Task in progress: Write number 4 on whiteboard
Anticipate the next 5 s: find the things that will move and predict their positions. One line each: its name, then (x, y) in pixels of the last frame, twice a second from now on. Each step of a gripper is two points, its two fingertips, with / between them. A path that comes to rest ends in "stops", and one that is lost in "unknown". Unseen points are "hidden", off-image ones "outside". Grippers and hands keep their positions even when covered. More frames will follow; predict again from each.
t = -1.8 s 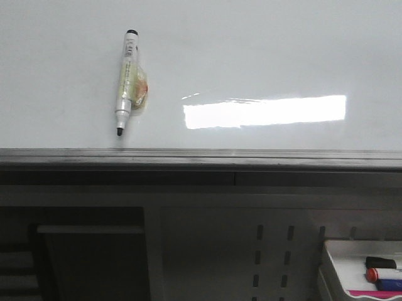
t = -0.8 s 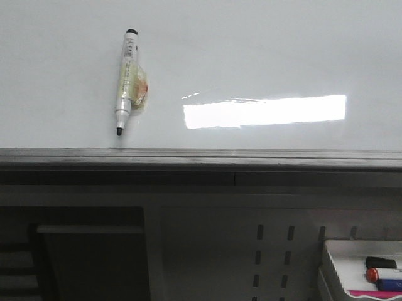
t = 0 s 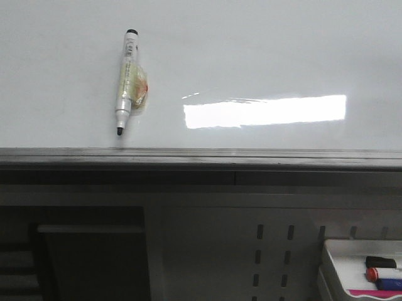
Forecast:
white marker with taped red magnet: (128, 83) (128, 83) (128, 83) (139, 76) (154, 97) (160, 107) (161, 110) (162, 113) (170, 78) (241, 39) (252, 38)
left gripper: outside (38, 41)/(0, 58) (144, 117)/(104, 125) (142, 118)/(117, 115) (120, 157)/(114, 125) (119, 171)/(116, 132) (119, 174)/(116, 134) (119, 176)/(116, 135) outside outside outside
right gripper: outside outside outside outside (299, 51)/(308, 28) (184, 56)/(205, 36) (148, 86)/(168, 65) (138, 120)/(154, 100) (149, 76)/(164, 62) (230, 32)/(238, 24) (244, 32)/(250, 24)

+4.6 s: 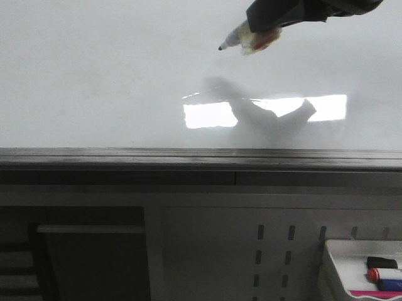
white marker with taped red magnet: (259, 32) (251, 39) (224, 69) (217, 87) (237, 70) (257, 53) (265, 47) (256, 95) (224, 100) (185, 82) (153, 68)
right gripper: (250, 24)/(256, 17) (242, 34)/(249, 26) (215, 66)/(222, 56) (209, 82)/(216, 72) (229, 64)/(236, 55) (250, 47)/(257, 38) (259, 40)/(265, 32) (248, 90)/(255, 80) (219, 100)/(225, 80) (173, 81)/(183, 60) (132, 63)/(147, 44)

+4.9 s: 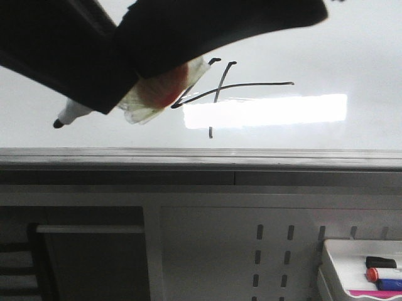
white marker with taped red magnet: (154, 67) (151, 69) (145, 61) (137, 48) (122, 46) (104, 51) (103, 57) (102, 61) stops
left gripper: (119, 98)/(116, 68) (118, 100)/(113, 70) (117, 101)/(111, 70) (130, 82)/(116, 65) (129, 70)/(108, 66) (112, 71)/(89, 74) (115, 73)/(88, 77) (126, 71)/(85, 80) outside outside outside

